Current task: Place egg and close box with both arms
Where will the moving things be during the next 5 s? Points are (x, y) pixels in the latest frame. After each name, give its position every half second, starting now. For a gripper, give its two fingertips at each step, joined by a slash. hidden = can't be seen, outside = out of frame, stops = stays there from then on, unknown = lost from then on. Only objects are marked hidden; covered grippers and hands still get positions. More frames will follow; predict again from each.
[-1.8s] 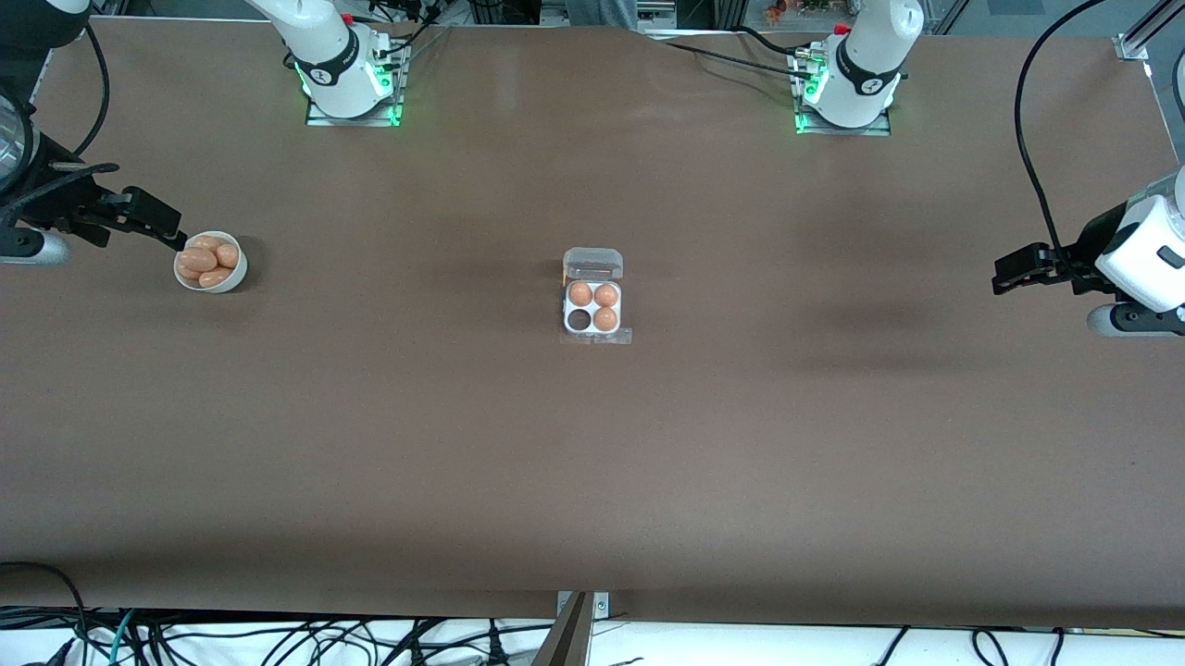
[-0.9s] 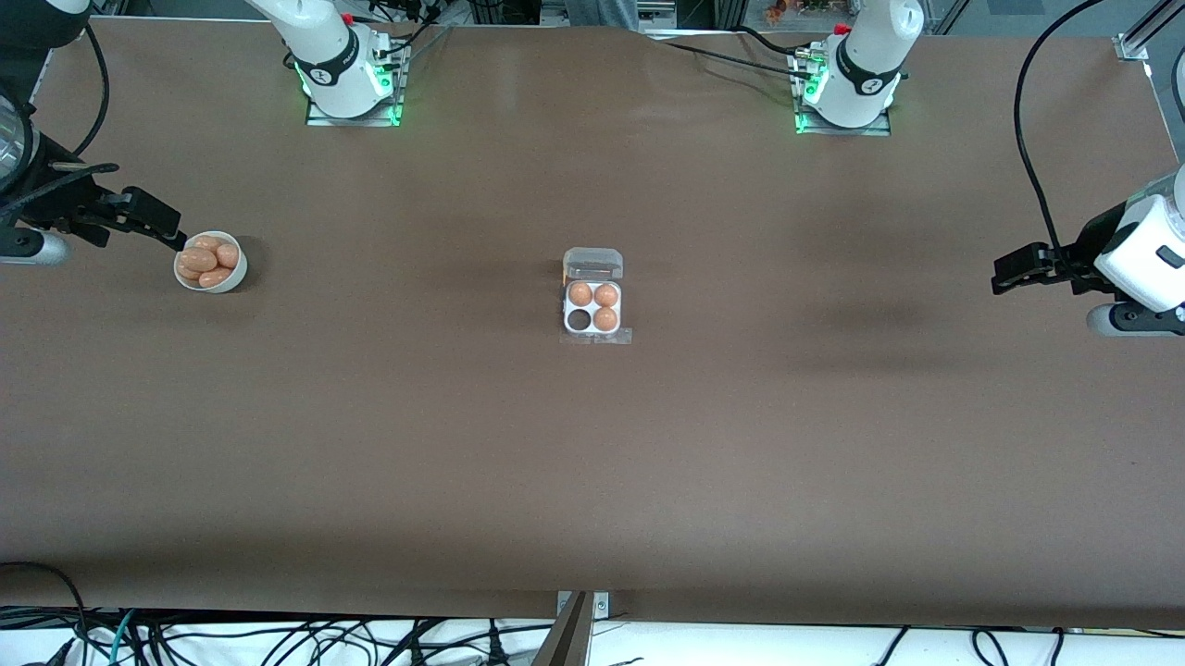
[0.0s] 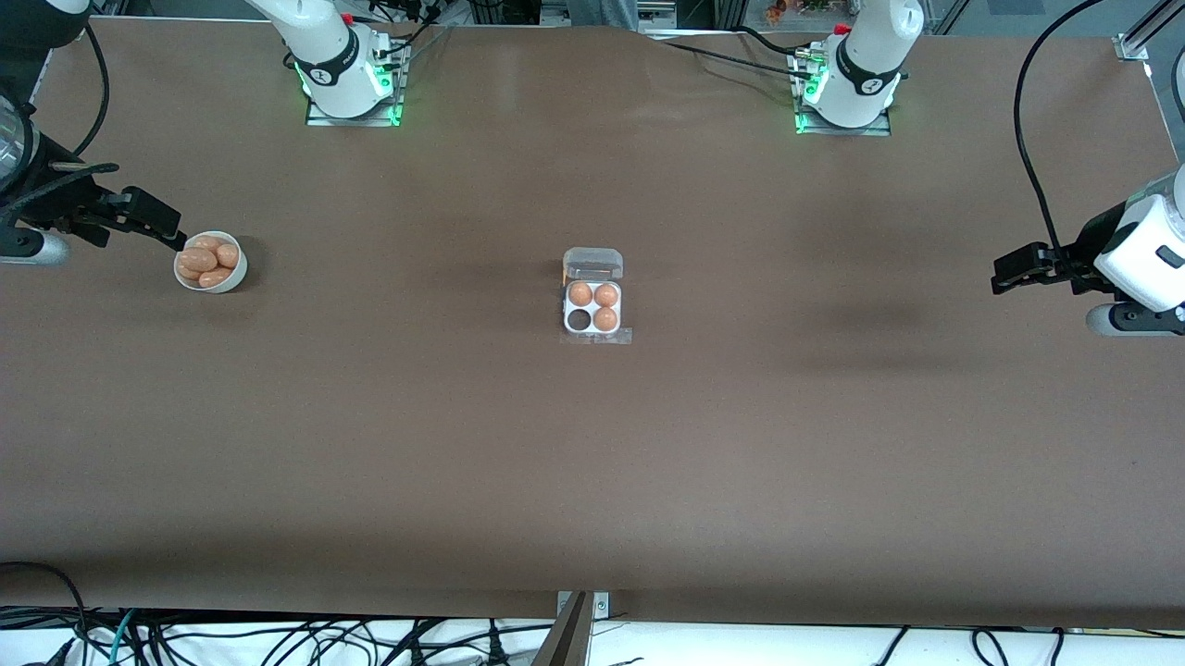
robot's right gripper: (108, 240)/(179, 244) (108, 240)/(179, 244) (108, 240)/(179, 244) (113, 243)/(182, 246) (146, 267)/(211, 269) (144, 286)/(200, 287) (140, 278)/(190, 267) (152, 272)/(193, 253) (167, 264)/(203, 243) (179, 264)/(207, 247) (183, 263)/(206, 249)

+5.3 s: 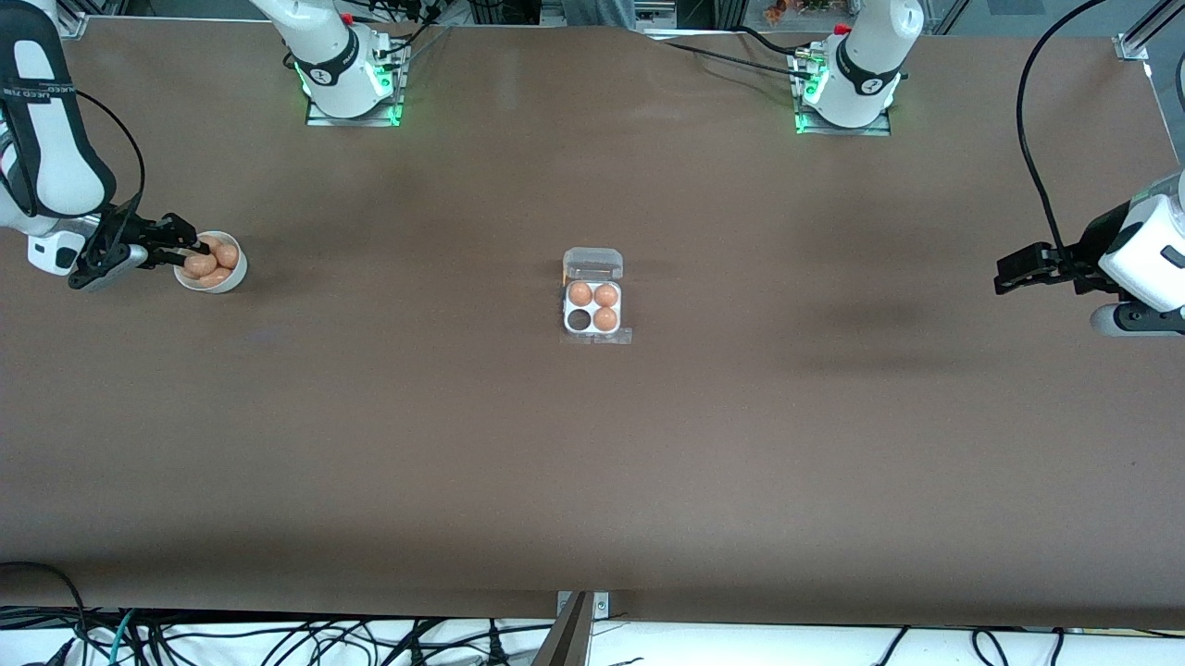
brown egg: (198, 265) (200, 265) (201, 265) (204, 265) (209, 268) (206, 271) (201, 275) (252, 304) (349, 339) (435, 359) (498, 353)
robot's right gripper: (188, 262)/(207, 250) (190, 261)/(206, 251) (191, 261)/(207, 251) (192, 262)/(208, 252) (198, 265)/(213, 254) (197, 267)/(212, 256) (188, 273)/(203, 261) (236, 303)/(249, 288) (342, 341)/(352, 325) (428, 365)/(436, 345) (500, 360)/(503, 337)

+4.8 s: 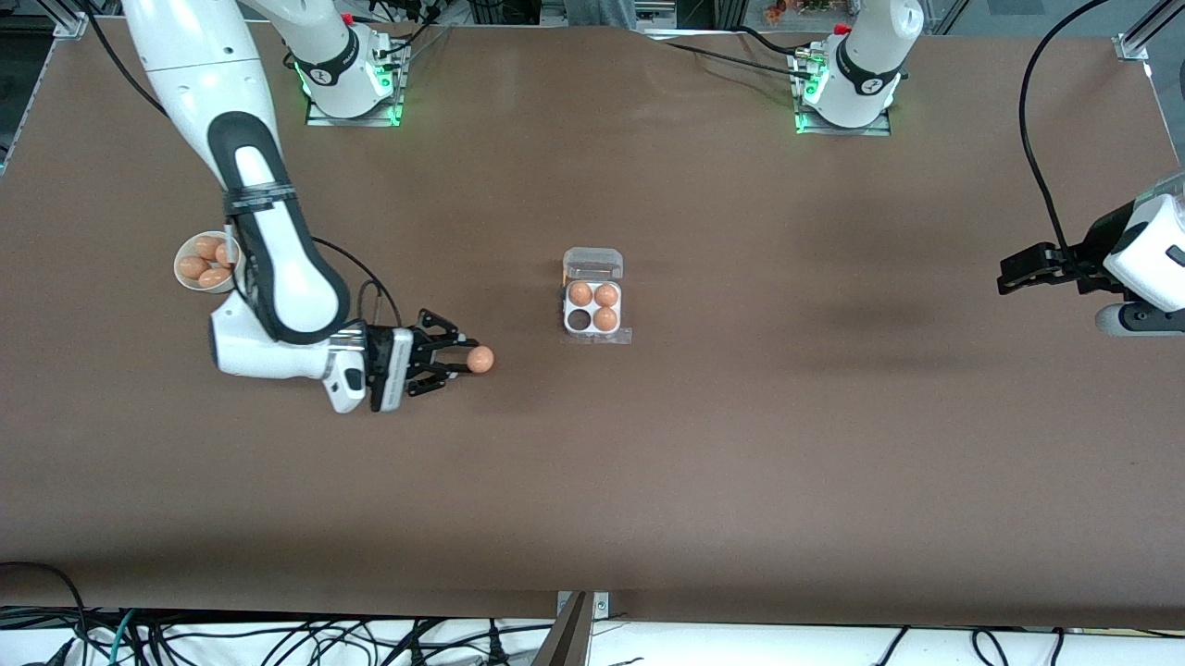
brown egg: (480, 359) (529, 344) (579, 328) (580, 324) stops
robot's left gripper: (1004, 286)/(1078, 285) (1005, 287)/(1079, 285) (1005, 287)/(1079, 285) (1005, 287)/(1079, 285) (1005, 287)/(1079, 285) (1005, 287)/(1079, 285) (983, 285)/(1056, 285) (867, 271)/(935, 269) (747, 246)/(803, 243) (677, 223)/(696, 223) (637, 210)/(654, 208)
robot's right gripper: (474, 364)/(479, 342) (533, 355)/(535, 331) (573, 337)/(574, 313) (574, 333)/(573, 311) (574, 327)/(573, 305) (577, 336)/(573, 291) (541, 376)/(541, 325) (418, 394)/(423, 341) (306, 384)/(324, 335) (194, 354)/(240, 316) (155, 290)/(222, 272)

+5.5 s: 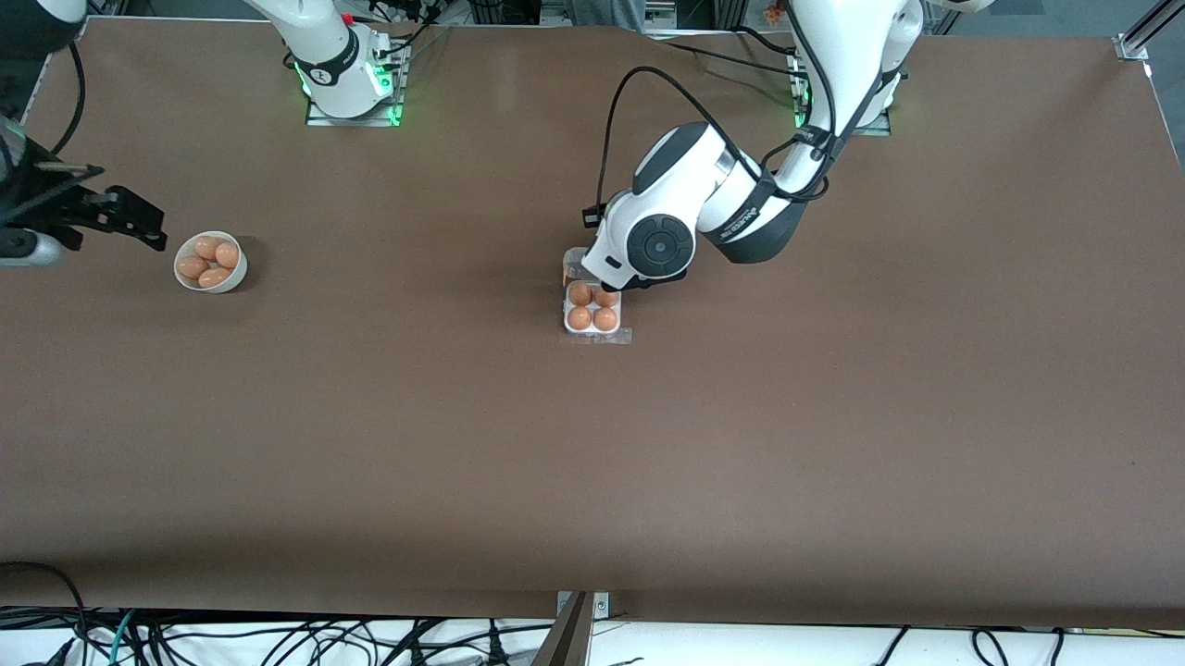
robot's left gripper: (614, 205)/(624, 203) (593, 213)/(600, 212) (587, 215)/(594, 214) (590, 219)/(590, 218) (588, 228)/(589, 228) (589, 244)/(589, 244) (594, 264)/(595, 264) (600, 290)/(609, 288) (649, 359)/(698, 345) (808, 386)/(872, 366) (935, 375)/(1011, 365)

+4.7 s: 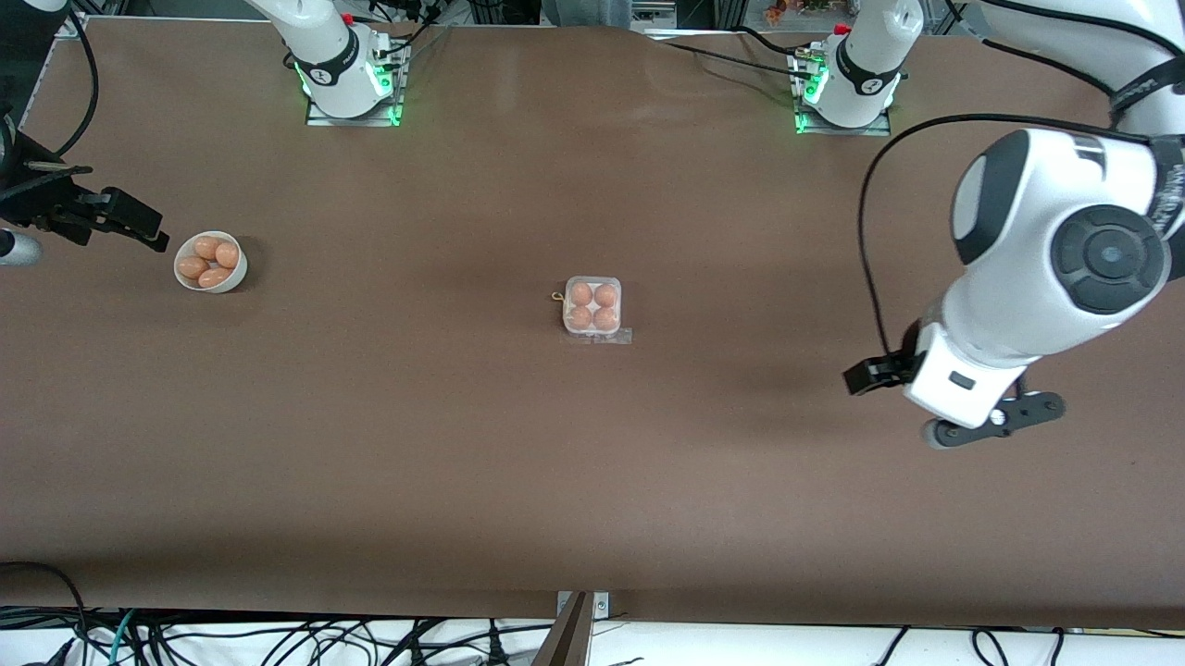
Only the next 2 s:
robot's left gripper: (861, 387)/(929, 369) (972, 357)/(1050, 350) (1021, 304)/(1100, 301) (999, 285)/(1074, 285) (995, 277)/(1070, 278)

